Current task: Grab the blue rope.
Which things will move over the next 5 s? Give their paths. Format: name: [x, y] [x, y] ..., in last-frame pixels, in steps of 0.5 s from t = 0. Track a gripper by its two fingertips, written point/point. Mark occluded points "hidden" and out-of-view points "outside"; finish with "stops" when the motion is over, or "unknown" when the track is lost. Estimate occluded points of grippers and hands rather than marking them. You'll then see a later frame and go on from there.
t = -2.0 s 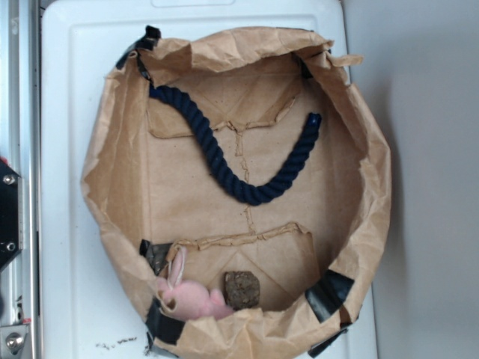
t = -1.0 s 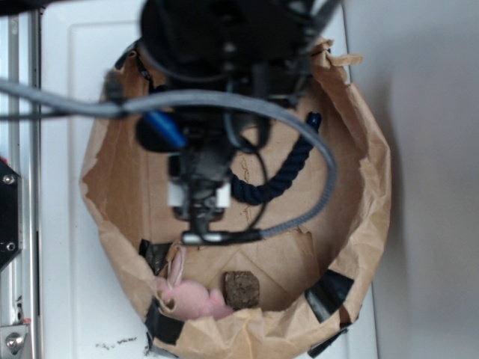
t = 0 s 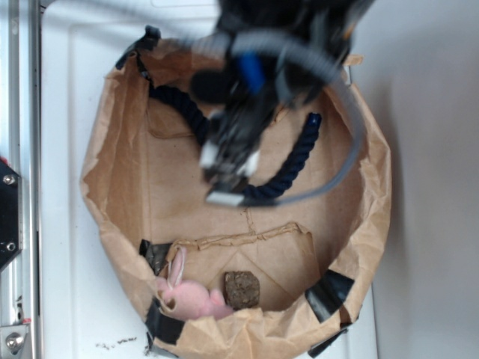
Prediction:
blue rope: [238, 153] [238, 153] [238, 153] [238, 153] [238, 153] [238, 153] [235, 157] [216, 169] [213, 171] stops
pink plush bunny: [192, 296] [192, 296] [192, 296] [192, 296] [192, 296] [192, 296] [192, 296] [187, 304] stops
black robot gripper: [231, 165]/[269, 67] [181, 246]/[229, 151] [172, 254]/[226, 161] [194, 232]/[246, 144] [216, 211]/[265, 127] [232, 194]/[277, 122] [235, 203]/[262, 153] [171, 268]/[193, 197] [146, 273]/[171, 183] [155, 261]/[179, 167] [165, 251]/[185, 155]

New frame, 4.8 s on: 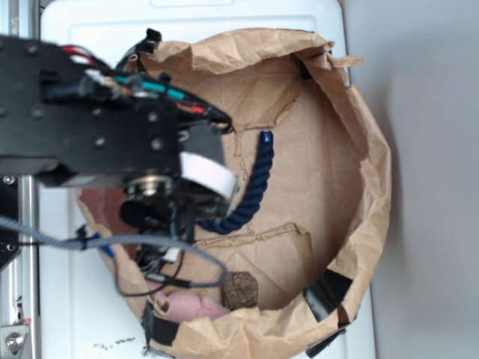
pink plush bunny: [187, 307] [187, 307] [187, 307] [187, 307] [187, 307] [187, 307] [194, 311] [198, 313] [198, 313] [197, 313] [194, 310]
black robot gripper: [161, 254]/[183, 157] [171, 246]/[189, 151] [182, 236]/[198, 142] [228, 215]/[242, 124] [242, 204]/[254, 114] [208, 205]/[220, 116] [222, 171]/[218, 88] [241, 149]/[226, 72] [242, 148]/[228, 71] [236, 148]/[230, 73] [212, 150]/[239, 82]

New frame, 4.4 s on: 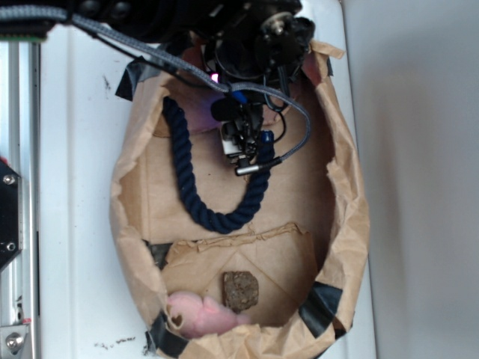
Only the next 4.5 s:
blue rope: [213, 171] [213, 171] [213, 171] [213, 171] [213, 171] [213, 171] [213, 172] [215, 172] [220, 171] [237, 159]
pink plush bunny: [198, 313] [194, 310] [191, 307] stops
black robot gripper: [241, 148]/[228, 71] [217, 149]/[238, 80] [193, 151]/[247, 90] [183, 156]/[249, 97] [183, 156]/[249, 97] [144, 179]/[222, 120] [143, 195]/[222, 144] [170, 192]/[234, 151] [191, 179]/[211, 166] [210, 165]/[228, 151]

